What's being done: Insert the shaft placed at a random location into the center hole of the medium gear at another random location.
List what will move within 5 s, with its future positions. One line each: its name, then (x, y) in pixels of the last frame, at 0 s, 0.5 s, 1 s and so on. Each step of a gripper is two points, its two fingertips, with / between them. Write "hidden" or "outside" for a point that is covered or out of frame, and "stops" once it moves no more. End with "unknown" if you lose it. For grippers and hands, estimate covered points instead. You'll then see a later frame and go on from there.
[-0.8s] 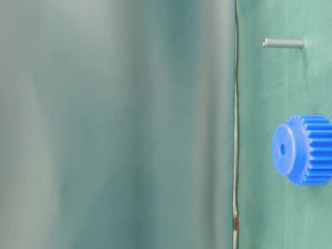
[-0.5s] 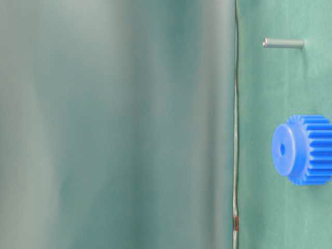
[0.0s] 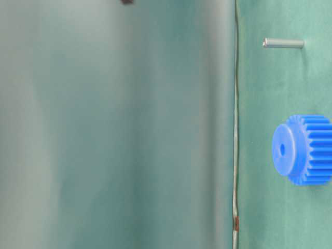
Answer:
silver metal shaft: (283, 43) (283, 43) (283, 43) (283, 43) (276, 45) (240, 51) (223, 76) (233, 128) (249, 151) (257, 152) (251, 148)
black robot gripper: (128, 3)/(120, 0) (230, 45)/(219, 43) (252, 46)/(244, 43) (269, 47)/(265, 44) (260, 49)/(258, 46) (224, 55)/(222, 52) (206, 79)/(204, 76) (215, 132)/(214, 129) (230, 156)/(229, 152) (239, 157)/(238, 153) (232, 153)/(231, 149)

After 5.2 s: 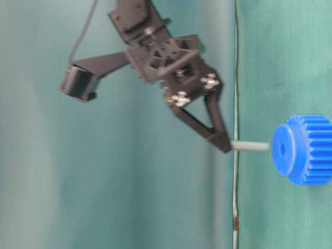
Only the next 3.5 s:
silver metal shaft: (247, 146) (250, 148) (252, 150) (255, 151) (259, 151) (260, 150) (261, 150) (272, 150)
black robot gripper: (228, 150)/(227, 147) (231, 153)/(230, 149) (234, 155)/(233, 151) (237, 157)/(236, 153) (241, 157)/(239, 153) (242, 156)/(240, 152) (242, 155)/(241, 151) (254, 155)/(253, 151)

